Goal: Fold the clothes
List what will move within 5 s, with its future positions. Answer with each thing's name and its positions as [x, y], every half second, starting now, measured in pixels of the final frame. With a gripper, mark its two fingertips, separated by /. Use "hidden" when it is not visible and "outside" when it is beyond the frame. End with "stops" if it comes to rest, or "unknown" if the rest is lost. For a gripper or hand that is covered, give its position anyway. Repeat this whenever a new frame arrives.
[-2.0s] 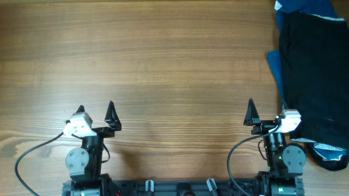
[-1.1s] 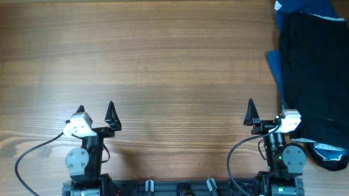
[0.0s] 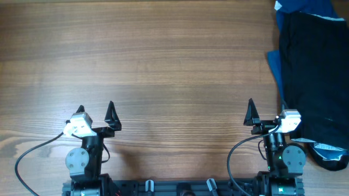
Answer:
robot's left gripper: [83, 106]/[110, 102] [83, 106]/[110, 102] [83, 106]/[110, 102] [83, 106]/[110, 102] [83, 106]/[110, 102] [83, 106]/[110, 102] [83, 106]/[110, 102] [83, 106]/[110, 102] [83, 106]/[110, 102] [85, 103]/[113, 101] [85, 98]/[112, 95]
robot's right gripper: [252, 100]/[280, 99] [252, 100]/[280, 99] [252, 100]/[280, 99] [252, 100]/[280, 99] [252, 100]/[280, 99] [252, 100]/[280, 99] [252, 100]/[280, 99] [252, 100]/[280, 99] [252, 100]/[280, 99] [252, 98]/[281, 95] [253, 92]/[283, 89]

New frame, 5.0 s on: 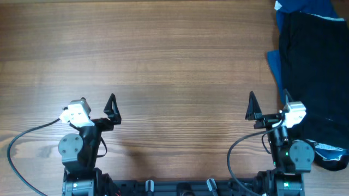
robot's left gripper: [85, 98]/[112, 95] [82, 96]/[110, 93] [80, 91]/[106, 84] [86, 86]/[111, 77] [98, 82]/[120, 74] [106, 68]/[130, 62] [104, 70]/[129, 63] [107, 73]/[131, 66] [104, 71]/[129, 64] stops
robot's right gripper: [253, 92]/[283, 89] [253, 74]/[285, 70] [254, 68]/[286, 63] [245, 61]/[274, 58] [240, 67]/[266, 65] [268, 64]/[299, 69] [298, 86]/[321, 103] [286, 103]/[308, 119] [293, 112]/[301, 119] [298, 111]/[301, 113] [340, 99]/outside

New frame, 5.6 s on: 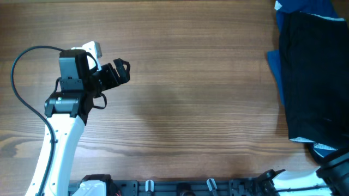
black shorts: [318, 78] [318, 78] [313, 66] [225, 63] [197, 72] [191, 79] [191, 79] [192, 79] [189, 77] [170, 75] [165, 95]
robot's left gripper: [104, 72]/[128, 65] [104, 72]/[128, 64] [104, 71]/[126, 64] [74, 82]/[95, 69] [70, 86]/[92, 71] [83, 89]/[105, 75] [103, 94]/[122, 84] [125, 91]/[135, 89] [126, 66]/[126, 66] [129, 45]/[129, 45] [126, 75]/[126, 75]
robot's right gripper: [340, 125]/[348, 142] [334, 127]/[334, 128] [289, 57]/[289, 57] [181, 69]/[181, 69] [142, 97]/[152, 93] [157, 91]/[180, 81] [163, 83]/[187, 75] [178, 73]/[202, 68] [179, 66]/[201, 62] [173, 58]/[193, 54] [194, 43]/[215, 41]

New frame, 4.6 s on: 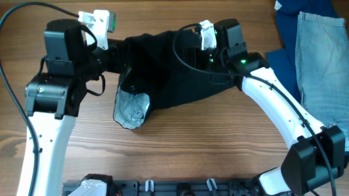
black shorts: [166, 74] [165, 100] [162, 101] [161, 101] [161, 100] [162, 98] [162, 99] stops
robot's left gripper: [129, 43]/[129, 43] [128, 76]/[128, 76] [135, 72]/[135, 72] [132, 68]/[132, 68] stops
robot's right gripper: [174, 56]/[194, 53] [195, 43]/[216, 40] [189, 45]/[207, 41] [184, 52]/[198, 48] [185, 54]/[187, 54] [200, 43]/[203, 42] [199, 63]/[208, 60] [202, 84]/[206, 82] [199, 59]/[213, 51] [179, 72]/[190, 63] [180, 69]/[181, 69]

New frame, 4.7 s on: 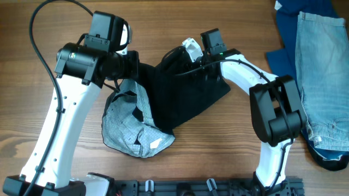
black shorts: [162, 101] [162, 97] [163, 73] [166, 80] [177, 77] [163, 65] [153, 64] [151, 64] [151, 64] [152, 65] [161, 68]
robot's left gripper: [131, 66]/[132, 66] [131, 65]/[131, 65] [83, 27]/[83, 27] [56, 32]/[56, 32] [82, 36]/[82, 36] outside outside [79, 19]/[109, 11] [68, 58]/[96, 53] stops
robot's right gripper: [178, 73]/[188, 65] [182, 66]/[183, 66] [253, 20]/[253, 20] [314, 48]/[314, 48] [314, 43]/[314, 43] [238, 17]/[238, 17] [217, 7]/[224, 8] [216, 20]/[240, 23] [197, 76]/[216, 75] [187, 88]/[198, 89] [197, 85]/[197, 85]

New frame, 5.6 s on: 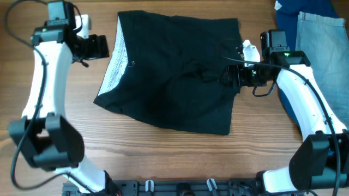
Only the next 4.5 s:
black shorts: [173, 72] [173, 72] [173, 72] [173, 73] [169, 73] [153, 73] [147, 73] stops
robot's left gripper: [85, 53]/[109, 50] [129, 54]/[146, 56] [128, 60]/[138, 61] [132, 61]/[134, 61] [127, 58]/[127, 58] [94, 49]/[94, 49] [61, 69]/[88, 65] [57, 92]/[86, 77] [74, 118]/[88, 100] [73, 121]/[78, 108]
robot's right gripper: [220, 80]/[243, 79] [220, 75]/[242, 74] [220, 73]/[242, 72] [220, 72]/[242, 71] [220, 72]/[242, 71] [220, 71]/[242, 71] [220, 73]/[242, 73] [198, 99]/[223, 101] [181, 114]/[208, 117] [180, 111]/[206, 114]

